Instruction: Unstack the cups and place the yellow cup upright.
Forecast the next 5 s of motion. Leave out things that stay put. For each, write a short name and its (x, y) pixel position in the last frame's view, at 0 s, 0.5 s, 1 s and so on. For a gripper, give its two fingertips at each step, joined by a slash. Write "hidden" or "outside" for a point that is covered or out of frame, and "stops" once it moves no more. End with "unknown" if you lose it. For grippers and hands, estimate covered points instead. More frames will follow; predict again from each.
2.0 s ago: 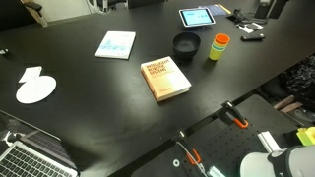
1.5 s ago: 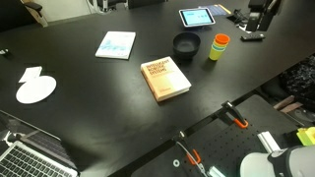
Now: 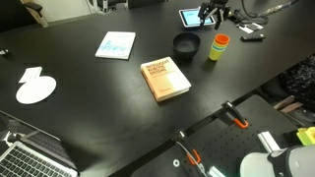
orange cup: (220, 43) (220, 43) (220, 43) (220, 43) (220, 43) (220, 42) (222, 42) (225, 39) (226, 35) (225, 32) (223, 29)
gripper: (216, 30)/(202, 29) (216, 30)/(202, 29) (223, 34)/(208, 32) (222, 39)/(208, 37) (218, 40)/(212, 39) (216, 39)/(215, 39) (218, 39)/(217, 39) (220, 36)/(219, 37) (225, 28)/(223, 29) (226, 20)/(225, 20) (219, 23)/(218, 23)

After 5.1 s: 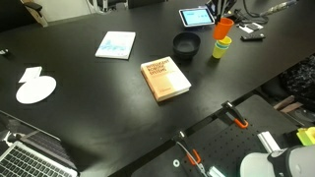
orange cup: (223, 29) (215, 45) (209, 55) (206, 62) (204, 66) (203, 67) stops
gripper: (218, 24)/(217, 24) (211, 40)/(209, 40) (204, 52)/(203, 52) (201, 59)/(200, 59) (199, 62)/(199, 62) (201, 62)/(196, 63) (208, 50)/(194, 52) (225, 33)/(209, 35) (228, 37)/(213, 38) (225, 40)/(212, 40) (221, 41)/(216, 41)

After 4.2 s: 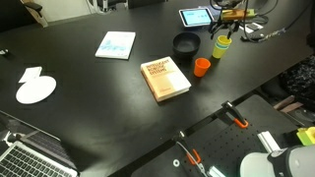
yellow cup: (223, 44) (223, 44) (224, 43) (224, 42) (224, 40) (225, 38) (229, 33) (230, 32) (220, 45) (212, 51) (208, 54)
gripper: (227, 39)/(212, 39) (223, 40)/(213, 41) (219, 41)/(218, 41) (220, 40)/(218, 40) (219, 40)/(218, 40) (220, 35)/(219, 35) (225, 27)/(224, 28) (225, 29)/(224, 29) (213, 42)/(212, 42) (206, 49)/(205, 49) (205, 51)/(204, 52)

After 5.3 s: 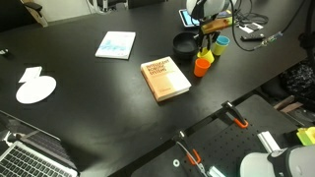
yellow cup: (206, 56) (203, 56) (204, 55) (205, 54) (207, 52) (209, 51) (210, 50) (210, 50) (211, 50) (209, 51) (208, 54)
blue cup: (221, 44) (221, 44) (221, 44) (221, 44) (221, 44) (221, 44) (221, 43) (222, 41) (222, 36) (220, 40) (220, 44)
yellow cup: (220, 47) (220, 47) (220, 47) (220, 47) (220, 47) (220, 47) (220, 47) (221, 44) (220, 40) (219, 44) (218, 47)
gripper: (208, 50)/(201, 52) (214, 43)/(199, 46) (224, 35)/(208, 36) (227, 38)/(212, 38) (224, 40)/(210, 40) (222, 42)/(212, 42) (218, 42)/(216, 42) (218, 41)/(217, 41) (217, 34)/(216, 34) (216, 40)/(215, 40) (215, 41)/(214, 41)

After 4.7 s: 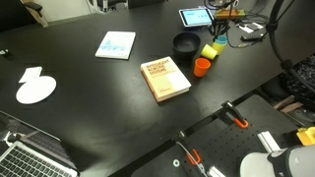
blue cup: (220, 44) (220, 44) (219, 44) (219, 43) (219, 41) (222, 36) (229, 31) (232, 36) (232, 43) (233, 51) (233, 55)
gripper: (215, 42)/(214, 42) (216, 41)/(213, 41) (218, 42)/(211, 41) (215, 41)/(214, 41) (216, 38)/(215, 38) (218, 34)/(217, 34) (226, 24)/(225, 24) (228, 35)/(227, 35) (230, 46)/(229, 46) (230, 49)/(228, 49) (233, 50)/(223, 49)

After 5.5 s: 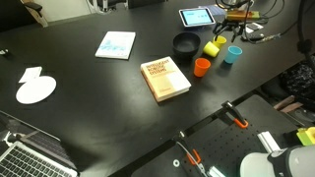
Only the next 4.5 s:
gripper: (231, 42)/(216, 41) (223, 38)/(208, 37) (227, 39)/(212, 37) (222, 41)/(208, 39) (220, 42)/(207, 40) (219, 44)/(206, 43) (220, 45)/(207, 45) (217, 47)/(209, 47) (215, 47)/(213, 47) (212, 45)/(211, 45)

